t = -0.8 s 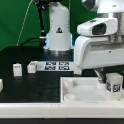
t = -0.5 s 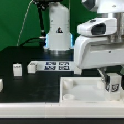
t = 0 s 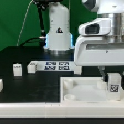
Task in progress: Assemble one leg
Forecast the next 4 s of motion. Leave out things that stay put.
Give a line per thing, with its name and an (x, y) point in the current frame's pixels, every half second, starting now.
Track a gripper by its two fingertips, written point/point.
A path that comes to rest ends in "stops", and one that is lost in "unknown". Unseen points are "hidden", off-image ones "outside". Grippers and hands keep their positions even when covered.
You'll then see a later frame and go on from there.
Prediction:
white table leg with tags: (114, 87) (112, 86) (113, 86) (114, 87) (114, 87) (114, 87) (111, 87) (106, 87) (101, 86)
white square tabletop: (93, 91) (93, 91) (93, 91) (93, 91) (93, 91) (93, 91) (90, 91) (86, 90) (82, 90)
gripper: (108, 81)/(120, 81) (107, 80)/(118, 82) (108, 80)/(116, 83) (104, 78)/outside (102, 80)/outside (102, 83)/outside (103, 83)/(123, 80) (108, 81)/(120, 82) (97, 80)/(107, 82)

